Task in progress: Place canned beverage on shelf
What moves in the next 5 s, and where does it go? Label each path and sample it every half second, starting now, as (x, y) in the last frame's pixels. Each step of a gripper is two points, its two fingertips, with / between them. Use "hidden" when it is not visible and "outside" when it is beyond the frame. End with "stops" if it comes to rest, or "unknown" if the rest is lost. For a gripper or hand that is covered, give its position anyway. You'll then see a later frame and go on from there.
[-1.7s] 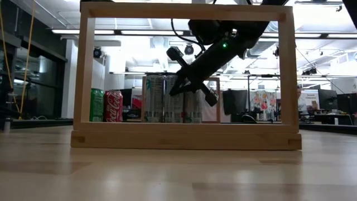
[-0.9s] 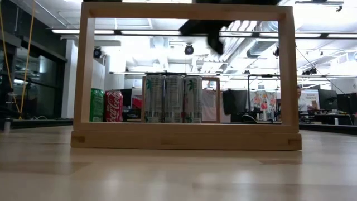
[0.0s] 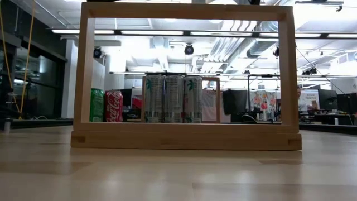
green Sprite can: (94, 106) (94, 106) (94, 106) (94, 106) (94, 106) (94, 106) (95, 106) (99, 104) (117, 92) (136, 81) (148, 78)
robot's left gripper: outside outside (119, 21)/(132, 12) (86, 72)/(104, 73) (88, 83)/(107, 82) (88, 89)/(107, 90) (87, 96)/(106, 98) (88, 98)/(105, 99) (96, 65)/(109, 60) (135, 41)/(134, 38) (156, 78)/(158, 78)
robot's right gripper: outside outside/(220, 2) outside/(221, 10) outside/(226, 21) outside/(226, 21) (211, 5)/(222, 28) (208, 9)/(220, 33) (208, 6)/(219, 32) (208, 3)/(218, 30) stops

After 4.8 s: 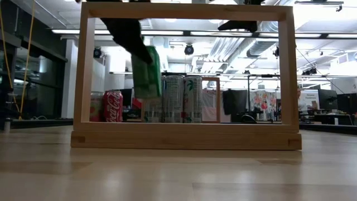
green Sprite can: (147, 74) (149, 84) (152, 94) (153, 102) stops
robot's left gripper: (154, 64)/(153, 64) (157, 82)/(159, 82) (157, 85)/(158, 86) (159, 92)/(161, 95) (159, 91)/(161, 93) (156, 34)/(162, 25) (145, 20)/(148, 6) (170, 78)/(170, 78) (166, 93)/(166, 93) (166, 92)/(166, 92) outside

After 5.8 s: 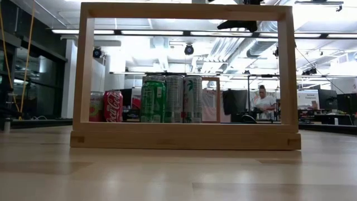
robot's right gripper: (208, 4)/(217, 28) (209, 8)/(216, 26) (213, 15)/(216, 26) (221, 2)/(220, 10) outside/(220, 3) outside outside/(211, 1) outside/(211, 5) outside outside outside

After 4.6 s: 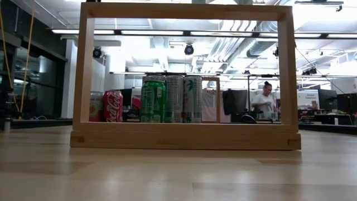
green Sprite can: hidden hidden hidden hidden hidden hidden (191, 86) (186, 96) (184, 100) (181, 101) (179, 102)
robot's right gripper: outside outside outside outside outside (215, 6)/(214, 21) (189, 83)/(195, 83) (180, 88)/(192, 89) (177, 90)/(194, 93) (174, 98)/(193, 101) (169, 91)/(192, 96)

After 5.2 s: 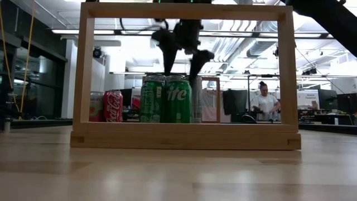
green Sprite can: (178, 102) (178, 102) (178, 102) (179, 102) (181, 102) (181, 102) (181, 102) (181, 102) (181, 102) (182, 101) (187, 101)
robot's left gripper: outside (122, 30)/(125, 23) (140, 74)/(147, 63) (143, 86)/(152, 78) (145, 94)/(154, 88) (142, 89)/(147, 84) (131, 32)/(133, 15) outside outside stops
robot's right gripper: (169, 74)/(190, 81) (202, 48)/(216, 52) (225, 50)/(244, 54) (227, 55)/(248, 60) (221, 54)/(242, 60) (201, 55)/(223, 64) (183, 57)/(191, 65) (179, 77)/(181, 80) (179, 88)/(181, 90) (181, 88)/(186, 90) (181, 85)/(195, 87)

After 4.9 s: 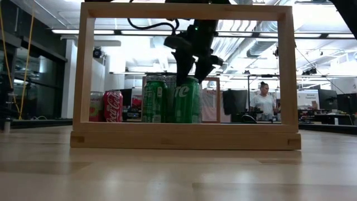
robot's left gripper: outside outside outside outside outside outside outside (123, 3)/outside (127, 56)/(135, 40) (127, 83)/(128, 83) (139, 93)/(139, 93)
robot's right gripper: (181, 85)/(194, 88) (180, 85)/(197, 87) (175, 88)/(195, 91) (173, 88)/(194, 92) (172, 88)/(193, 92) (169, 85)/(190, 90) (168, 77)/(193, 84) (195, 63)/(212, 65) (219, 80)/(233, 79) (218, 44)/(237, 52) (213, 39)/(234, 50)

